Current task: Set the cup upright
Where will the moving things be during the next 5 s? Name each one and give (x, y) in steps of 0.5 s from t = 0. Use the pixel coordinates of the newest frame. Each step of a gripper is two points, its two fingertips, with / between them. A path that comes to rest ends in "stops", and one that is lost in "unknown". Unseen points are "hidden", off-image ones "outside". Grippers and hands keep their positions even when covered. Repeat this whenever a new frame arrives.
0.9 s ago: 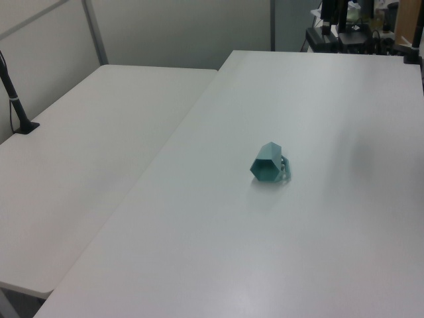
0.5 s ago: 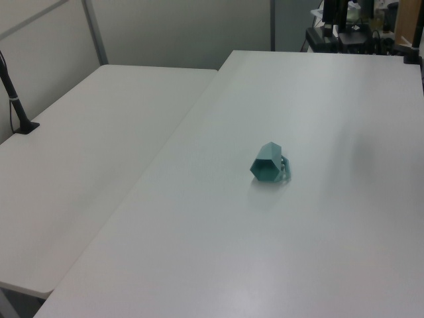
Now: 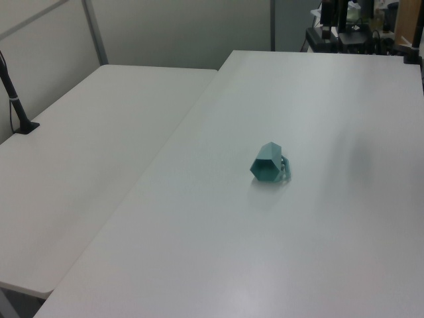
gripper: (333, 26)/(325, 37) (314, 61)/(306, 82) (295, 83)/(289, 113) (279, 107)/(274, 139) (267, 116)/(262, 148) (264, 137)/(261, 170) (265, 147)/(264, 179) (266, 142)/(265, 171) (270, 148)/(269, 168) (268, 151)/(268, 156) (267, 142)/(266, 145)

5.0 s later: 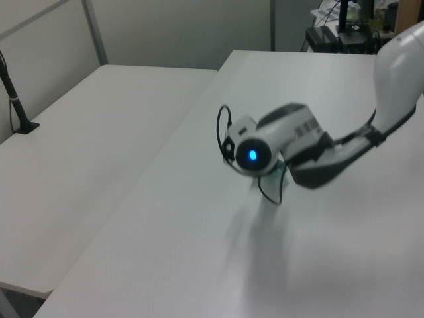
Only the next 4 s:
teal hexagonal cup: (272, 156) (276, 126) (270, 125) (278, 124) (285, 126) (287, 135) stops
gripper: (267, 144)/(266, 147) (277, 107)/(276, 109) (275, 110)/(275, 111) (291, 104)/(291, 104) (293, 113)/(292, 114) (294, 121)/(293, 122) (301, 116)/(289, 126) (298, 104)/(282, 115) (300, 62)/(286, 71)

